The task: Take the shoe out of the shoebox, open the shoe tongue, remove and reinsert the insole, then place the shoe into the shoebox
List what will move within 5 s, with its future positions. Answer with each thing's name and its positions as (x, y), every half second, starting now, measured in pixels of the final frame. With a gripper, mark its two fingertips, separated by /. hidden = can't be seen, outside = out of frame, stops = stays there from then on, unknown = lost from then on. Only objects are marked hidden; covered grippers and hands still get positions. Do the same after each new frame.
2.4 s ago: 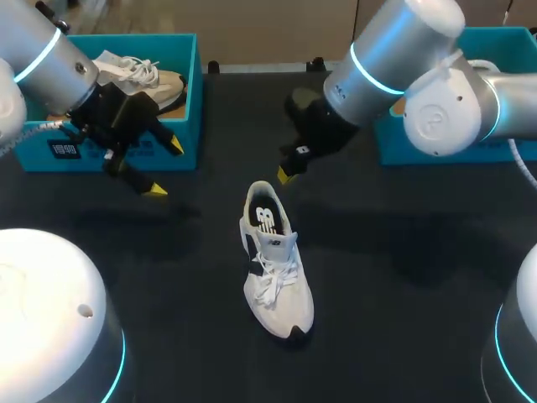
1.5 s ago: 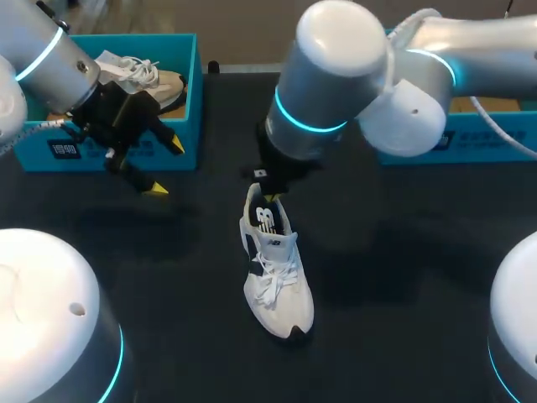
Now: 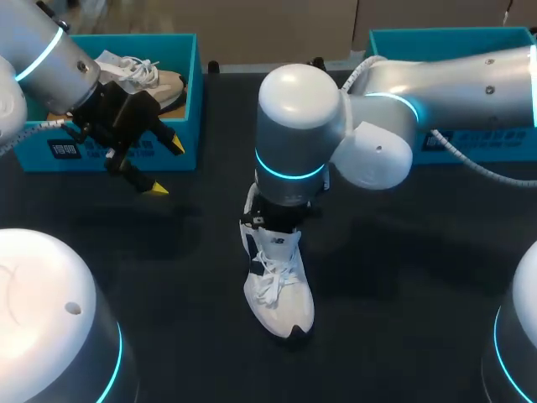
robot's right gripper: (277, 244)/(277, 244) (278, 229)/(278, 229) (272, 224)/(272, 224) (268, 217)/(268, 217) (268, 216)/(268, 216) (268, 216)/(268, 216) (270, 220)/(270, 220) (265, 237)/(280, 236) (250, 242)/(294, 237) (255, 246)/(300, 241) (253, 247)/(300, 241)

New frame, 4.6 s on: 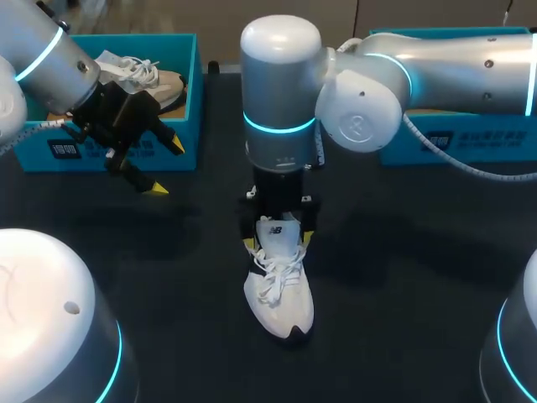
robot's right gripper: (255, 246)/(300, 241) (253, 249)/(300, 244) (249, 252)/(290, 248) (266, 245)/(277, 244) (267, 234)/(283, 231) (261, 228)/(279, 225) (265, 218)/(283, 214) (261, 219)/(278, 215) (257, 195)/(277, 182) (248, 201)/(280, 172) (257, 197)/(270, 158)

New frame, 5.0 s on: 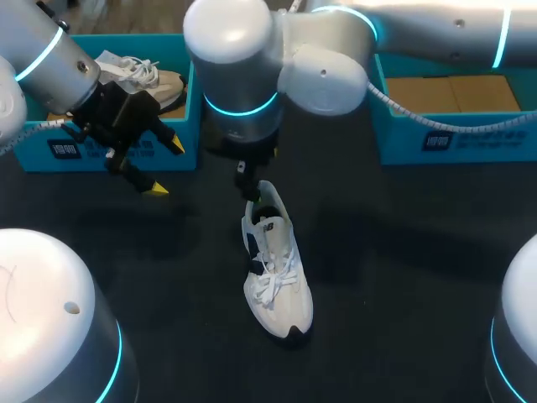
white sneaker: (277, 265) (277, 265) (277, 265) (281, 263) (293, 258) (293, 221) (304, 197) (305, 191) (356, 148) (411, 115) (414, 114)
robot's right gripper: (257, 197)/(270, 158) (263, 207)/(261, 169) (269, 208)/(267, 187) (269, 203)/(268, 196) (273, 196)/(273, 191) (278, 152)/(279, 146) (288, 124)/(288, 118) (288, 124)/(289, 117) (328, 86)/(328, 80) (385, 56)/(385, 50) (389, 55)/(388, 49)

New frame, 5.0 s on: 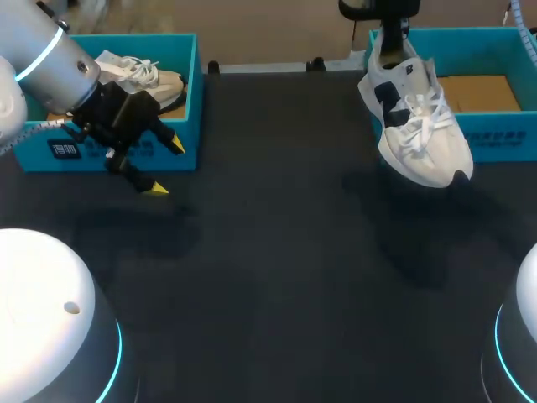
white sneaker: (414, 114) (429, 99) (482, 85) (496, 82) (514, 84) (535, 77) (535, 75) (532, 66) (515, 55) (500, 46) (495, 43)
robot's right gripper: (389, 55)/(388, 49) (404, 43)/(403, 38) (460, 29)/(460, 24) (472, 27)/(472, 21) (495, 29)/(495, 24) (533, 31)/(532, 26) outside outside outside outside outside

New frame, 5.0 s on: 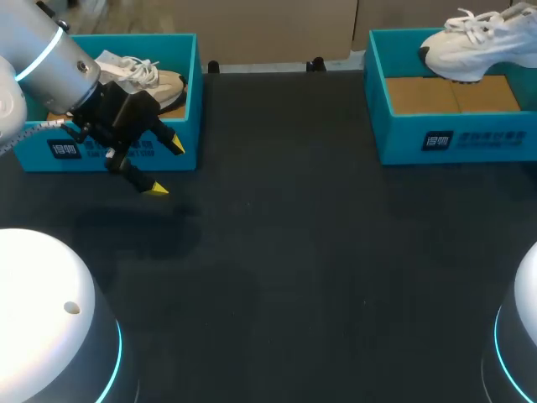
white sneaker: (495, 43) (487, 41) (477, 52) (473, 62) (469, 72) (465, 82) (463, 87) (464, 88) (467, 90) (471, 96) (470, 106)
robot's right gripper: outside outside outside outside (532, 65)/outside (531, 74)/(535, 74) (525, 84)/(530, 84) (529, 84)/(535, 84) (533, 85)/outside outside outside

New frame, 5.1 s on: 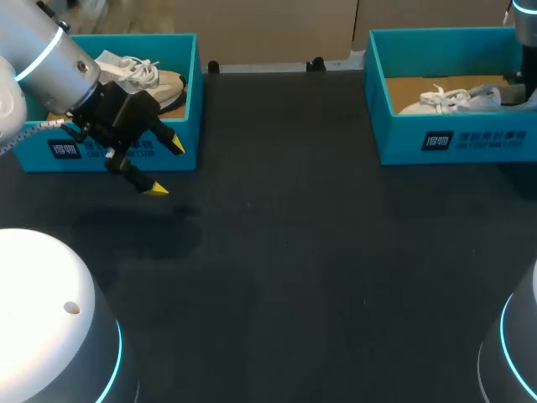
robot's left gripper: (179, 155)/(165, 192) (179, 155)/(165, 192) (179, 155)/(165, 192) (179, 155)/(165, 192) (179, 155)/(165, 192) (179, 155)/(165, 192) (178, 155)/(164, 192) (163, 141)/(135, 176) (149, 128)/(110, 153) (150, 132)/(109, 152) (121, 102)/(78, 108)
robot's right gripper: (535, 109)/outside (533, 119)/outside (529, 123)/outside (526, 114)/outside (530, 92)/outside (523, 87)/outside (516, 100)/outside (509, 100)/outside stops

